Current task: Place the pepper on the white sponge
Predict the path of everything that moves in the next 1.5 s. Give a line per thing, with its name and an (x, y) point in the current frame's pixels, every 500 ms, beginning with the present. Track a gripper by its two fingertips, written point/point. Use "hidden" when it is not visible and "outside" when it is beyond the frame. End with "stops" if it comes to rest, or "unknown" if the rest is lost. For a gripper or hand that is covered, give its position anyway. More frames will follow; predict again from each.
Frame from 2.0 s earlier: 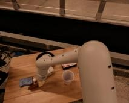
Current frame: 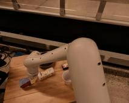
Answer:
dark red pepper: (26, 85) (22, 81) (21, 81) (21, 82)
robot's right gripper: (31, 83)/(30, 82) (26, 80)/(26, 79) (27, 81)/(25, 78) (29, 84)/(22, 76)

